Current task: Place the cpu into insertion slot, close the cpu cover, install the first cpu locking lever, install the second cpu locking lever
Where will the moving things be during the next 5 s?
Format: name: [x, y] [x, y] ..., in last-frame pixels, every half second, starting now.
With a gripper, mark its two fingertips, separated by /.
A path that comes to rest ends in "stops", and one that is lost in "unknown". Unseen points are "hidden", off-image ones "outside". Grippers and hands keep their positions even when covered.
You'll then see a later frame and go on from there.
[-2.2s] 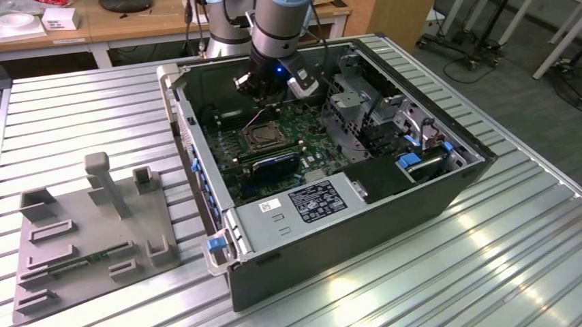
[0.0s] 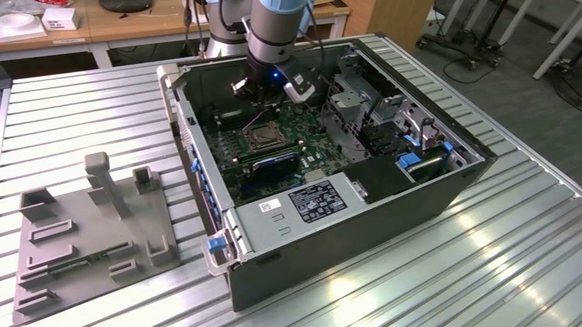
gripper: [260, 110]/[259, 110] [260, 112]/[260, 112] [261, 114]/[260, 114] [261, 114]/[261, 114] [262, 115]/[262, 115] [263, 116]/[262, 116] [263, 117]/[263, 117] stops

